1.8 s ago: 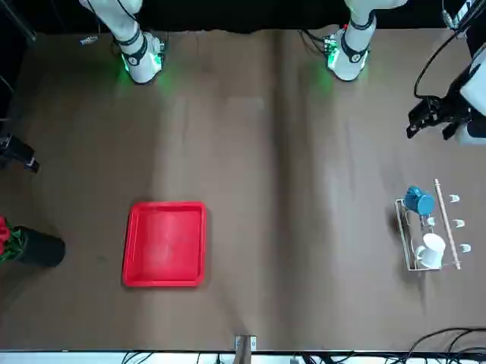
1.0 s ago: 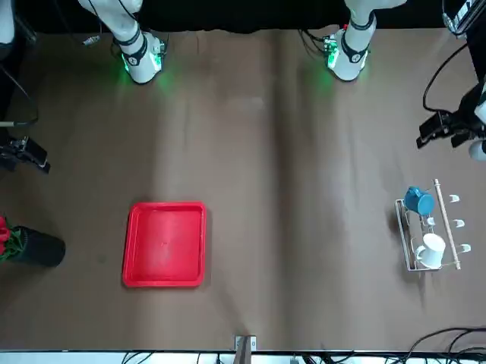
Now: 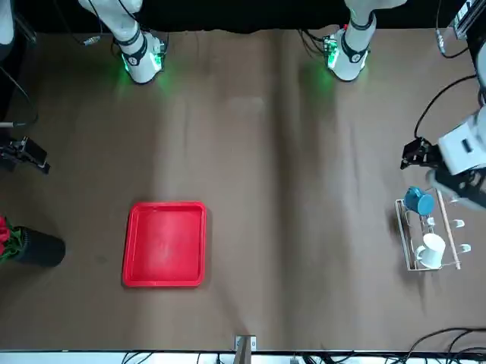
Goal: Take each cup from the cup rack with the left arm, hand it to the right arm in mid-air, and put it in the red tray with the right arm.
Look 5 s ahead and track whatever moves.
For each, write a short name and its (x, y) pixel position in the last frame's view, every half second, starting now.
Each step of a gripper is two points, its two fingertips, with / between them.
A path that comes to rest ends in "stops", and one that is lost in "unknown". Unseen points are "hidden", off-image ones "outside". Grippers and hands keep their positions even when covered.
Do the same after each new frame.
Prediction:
left gripper: (48, 173)/(49, 166) (53, 173)/(55, 166) (59, 174)/(60, 167) (64, 175)/(65, 168) (68, 174)/(70, 167) stops
right gripper: (402, 169)/(403, 162) (398, 176)/(401, 169) (394, 182)/(398, 176) (408, 190)/(413, 184) (417, 196)/(421, 190) stops

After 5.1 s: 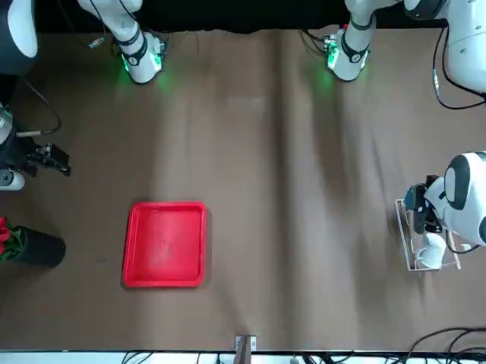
right gripper: (418, 196)/(423, 190) (418, 197)/(423, 191) (417, 197)/(422, 191) (415, 197)/(420, 191) (414, 191)/(419, 185) (411, 192)/(417, 186) (409, 197)/(416, 190) (408, 199)/(416, 191) stops

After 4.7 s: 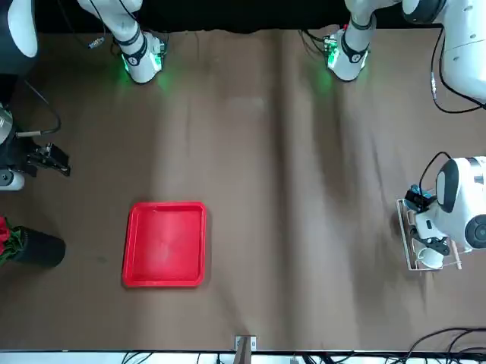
blue cup: (420, 199) (420, 199) (420, 198) (420, 198) (420, 198) (423, 196) (426, 195) (426, 193) (391, 181) (355, 169) (309, 155)
left gripper: (69, 175)/(71, 168) (69, 175)/(71, 168) (69, 175)/(71, 168) (69, 175)/(71, 168) (69, 175)/(71, 168) (69, 175)/(71, 168) (69, 175)/(71, 168) (70, 176)/(71, 168) (76, 182)/(78, 175) (83, 189)/(86, 182) (95, 197)/(98, 190)
right gripper: (407, 201)/(415, 193) (408, 201)/(415, 193) (408, 201)/(415, 194) (409, 201)/(415, 194) (409, 200)/(415, 195) (412, 199)/(418, 193) (415, 197)/(421, 192) (416, 195)/(422, 190) (383, 183)/(388, 178) (350, 172)/(354, 166) (306, 157)/(310, 151)

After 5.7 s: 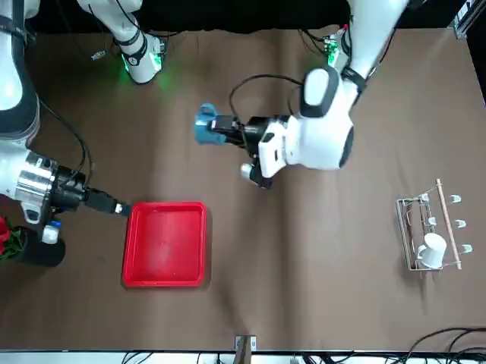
blue cup: (209, 127) (187, 159) (182, 169) (180, 171) (178, 176) (176, 180) (165, 212) (157, 243) (141, 255) (135, 250) (137, 252)
left gripper: (130, 213)/(131, 208) (150, 187)/(150, 175) (161, 188)/(163, 174) (168, 193)/(169, 181) (172, 194)/(172, 184) (177, 195)/(174, 186) (165, 226)/(164, 217) (157, 256)/(156, 248) (142, 267)/(140, 260) (139, 261)/(136, 253) (143, 261)/(139, 254)
right gripper: (210, 126)/(211, 121) (186, 158)/(185, 152) (181, 168)/(180, 161) (182, 169)/(185, 166) (185, 171)/(195, 175) (187, 174)/(204, 184) (242, 199)/(255, 203) (320, 221)/(325, 216) (381, 233)/(381, 224) (434, 258)/(429, 252) (459, 278)/(451, 274)

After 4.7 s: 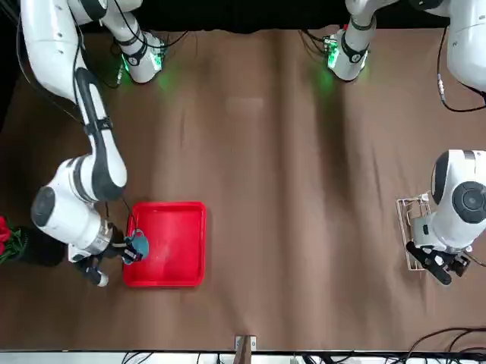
left gripper: (141, 257)/(137, 249) (144, 265)/(140, 257) (145, 263)/(141, 256) (146, 260)/(142, 251) (147, 257)/(143, 246) (148, 258)/(144, 244) (134, 244)/(132, 235) (109, 207)/(108, 199) (93, 180)/(93, 172) (94, 175)/(94, 167) (96, 175)/(97, 166)
right gripper: (460, 274)/(453, 269) (458, 281)/(449, 277) (453, 280)/(443, 275) (448, 274)/(439, 270) (444, 268)/(434, 264) (445, 267)/(435, 262) (445, 265)/(435, 261) (445, 264)/(436, 260) stops

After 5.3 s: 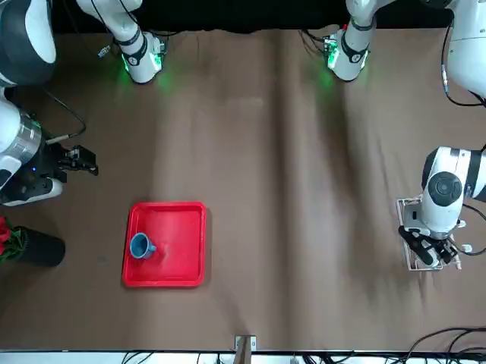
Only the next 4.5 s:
white cup: (431, 251) (433, 251) (436, 252) (438, 253) (443, 249) (435, 238) (396, 220) (346, 197) (304, 170) (267, 157)
left gripper: (97, 175)/(98, 167) (89, 179)/(90, 172) (83, 182)/(84, 174) (81, 181)/(82, 174) (82, 181)/(84, 173) (90, 182)/(92, 174) (99, 181)/(100, 173) (121, 181)/(122, 173) (151, 181)/(151, 173) (168, 187)/(169, 176)
right gripper: (443, 261)/(439, 257) (446, 262)/(441, 258) (449, 263)/(444, 259) (452, 263)/(447, 259) (457, 259)/(452, 255) (449, 248)/(444, 244) (403, 222)/(398, 218) (347, 195)/(343, 189) (302, 165)/(299, 160) (264, 150)/(262, 144)

